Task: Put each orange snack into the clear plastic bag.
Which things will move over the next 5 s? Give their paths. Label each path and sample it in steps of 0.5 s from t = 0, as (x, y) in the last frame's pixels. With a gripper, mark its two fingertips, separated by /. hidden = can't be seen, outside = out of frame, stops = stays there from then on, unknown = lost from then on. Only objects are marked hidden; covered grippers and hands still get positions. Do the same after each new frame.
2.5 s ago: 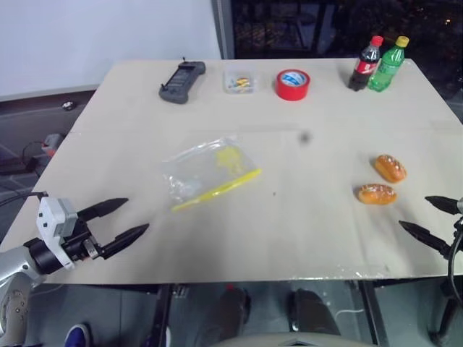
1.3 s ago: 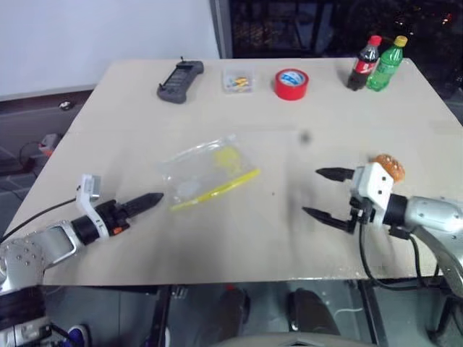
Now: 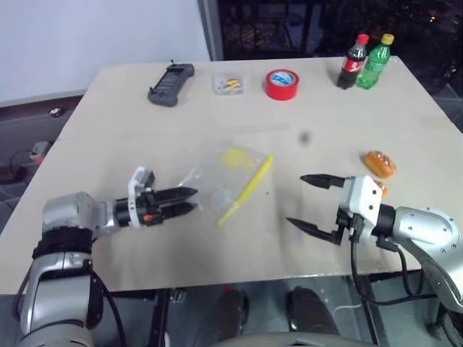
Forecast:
clear plastic zip bag: (226, 181) (231, 182) (234, 183) (236, 183) (252, 169) (266, 157) (275, 154) (279, 151) (271, 149) (253, 147) (245, 139)
orange bread roll: (369, 189) (371, 191) (374, 194) (376, 196) (381, 197) (384, 197) (385, 198) (385, 198) (384, 197) (378, 195) (375, 194)
orange bread roll: (380, 164) (382, 166) (386, 168) (389, 171) (393, 172) (396, 173) (397, 175) (397, 175) (395, 174) (390, 170) (388, 168)
left gripper: (198, 191)/(197, 206) (209, 194)/(206, 211) (215, 192)/(210, 212) (219, 190)/(213, 213) (226, 171)/(225, 192) (234, 152)/(236, 171) (255, 151)/(247, 169) (261, 155)/(255, 166) (254, 153)/(250, 161) (238, 147)/(236, 151) (237, 127)/(235, 132)
right gripper: (300, 177)/(286, 218) (304, 177)/(290, 216) (310, 177)/(297, 216) (315, 177)/(302, 215) (315, 176)/(302, 213) (316, 174)/(301, 211) (315, 170)/(300, 207) (316, 169)/(300, 205) (322, 170)/(304, 204) (309, 160)/(291, 191) (277, 137)/(257, 165)

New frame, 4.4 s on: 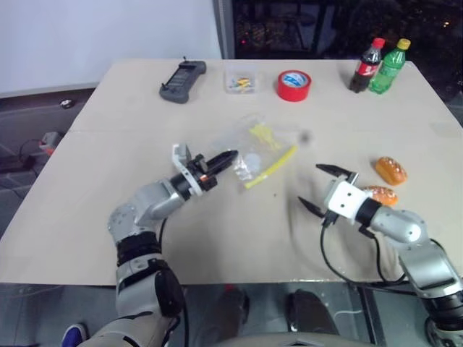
clear plastic zip bag: (255, 148) (246, 140) (239, 135) (240, 144) (250, 150) (268, 145) (273, 143) (259, 137) (251, 134) stops
orange bread roll: (378, 195) (376, 194) (372, 193) (371, 192) (365, 190) (364, 189) (366, 189) hidden hidden hidden hidden
orange bread roll: (391, 171) (388, 169) (384, 167) (383, 166) (378, 163) (376, 162) hidden (381, 162) (378, 161) stops
left gripper: (238, 151)/(236, 155) (237, 131)/(235, 136) (232, 124)/(230, 129) (229, 133)/(228, 137) (240, 157)/(236, 162) (243, 145)/(242, 157) (227, 145)/(239, 162) (240, 145)/(256, 165) (249, 140)/(263, 157) (258, 136)/(271, 152) (264, 139)/(269, 144)
right gripper: (315, 165)/(297, 197) (283, 142)/(264, 170) (276, 133)/(263, 153) (274, 134)/(272, 141) (284, 132)/(283, 136) (301, 125)/(300, 130) (305, 130)/(304, 134) (284, 131)/(284, 134) (276, 129)/(275, 131) stops

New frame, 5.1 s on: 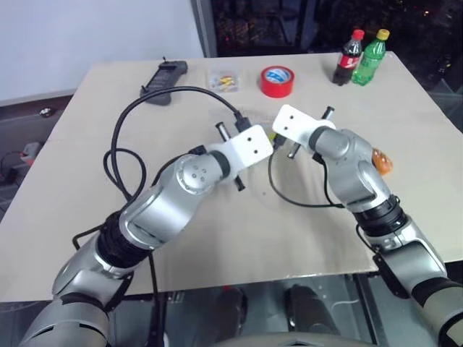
clear plastic zip bag: (247, 133) (248, 135) (250, 137) (251, 139) (250, 142) (249, 139) (253, 132) (256, 133) (252, 135) (244, 138) (231, 142)
orange bread roll: hidden hidden hidden hidden (364, 187) (366, 188) (369, 188) (370, 190) (351, 181) (296, 153) (260, 140)
left gripper: (265, 140)/(268, 142) (253, 137)/(255, 141) (241, 135)/(243, 139) (238, 139)/(239, 143) (235, 146)/(237, 149) (232, 145)/(233, 148) (230, 136)/(231, 139) (229, 140)/(231, 142) (223, 141)/(224, 144) (225, 150)/(227, 153) (231, 164)/(233, 168)
right gripper: (276, 129)/(276, 132) (275, 129)/(275, 132) (275, 128)/(274, 131) (275, 134)/(272, 141) (275, 138)/(269, 158) (297, 139)/(286, 169) (354, 161)/(337, 182) (377, 173)/(356, 197) (352, 173)/(341, 188) (297, 149)/(288, 160) (260, 139)/(252, 147)

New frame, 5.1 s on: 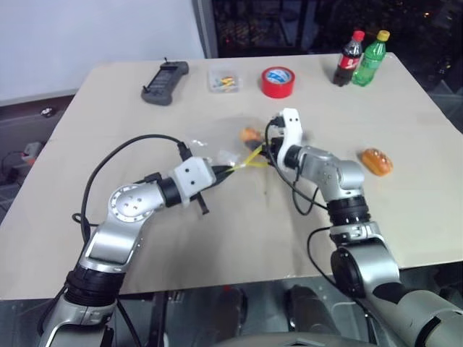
clear plastic zip bag: (229, 143) (232, 144) (238, 142) (240, 141) (238, 141) (230, 146) (222, 151) (222, 154) (228, 149) (235, 140) (252, 125)
orange bread roll: (252, 137) (251, 141) (251, 142) (250, 143) (249, 142) (245, 144) (235, 151) (226, 157) (225, 153) (233, 145) (245, 132)
orange bread roll: (377, 162) (378, 162) (379, 163) (373, 156) (321, 148) (250, 150) (245, 153) (241, 152) (240, 150) (249, 139) (266, 130)
left gripper: (232, 167)/(234, 171) (226, 159)/(227, 162) (218, 147)/(219, 150) (215, 142)/(216, 144) (216, 143)/(217, 146) (220, 155)/(221, 158) (213, 163)/(215, 166) (202, 161)/(203, 164) (198, 147)/(199, 150) (200, 132)/(202, 135) (219, 114)/(220, 117)
right gripper: (252, 137)/(245, 144) (302, 141)/(289, 153) (359, 150)/(345, 161) (379, 154)/(366, 164) (328, 149)/(318, 157) (258, 150)/(251, 161) (253, 150)/(242, 168) (253, 146)/(239, 173) (268, 138)/(263, 161) (280, 129)/(280, 133) (307, 129)/(306, 136)

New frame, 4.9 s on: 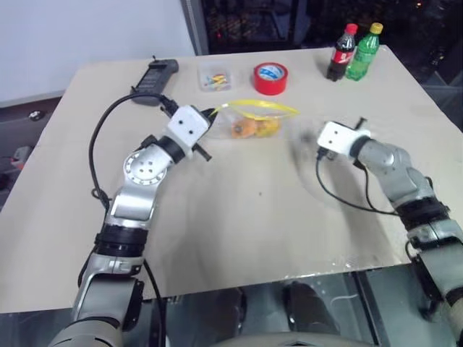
clear plastic zip bag: (252, 121) (255, 141) (259, 150) (259, 150) (259, 143) (258, 143) (260, 146) (260, 145) (258, 141) (250, 140) (256, 106)
orange bread roll: (245, 129) (245, 143) (251, 153) (251, 153) (244, 148) (242, 148) (245, 150) (245, 150) (245, 147) (245, 151) (251, 111)
orange bread roll: (266, 127) (264, 142) hidden hidden hidden hidden hidden hidden hidden (267, 142) (276, 106)
left gripper: (216, 109)/(218, 112) (228, 134)/(230, 138) (231, 141)/(234, 145) (231, 141)/(234, 145) (224, 132)/(227, 137) (224, 134)/(227, 137) (226, 137)/(229, 140) (226, 137)/(229, 140) (225, 134)/(228, 138) (216, 119)/(219, 123) (213, 91)/(216, 95)
right gripper: (319, 132)/(318, 135) (258, 119)/(255, 138) (237, 134)/(237, 145) (236, 136)/(237, 143) (247, 131)/(248, 135) (240, 127)/(239, 144) (237, 129)/(236, 141) (236, 132)/(236, 139) (238, 129)/(239, 135) (292, 111)/(292, 116) (307, 85)/(307, 91)

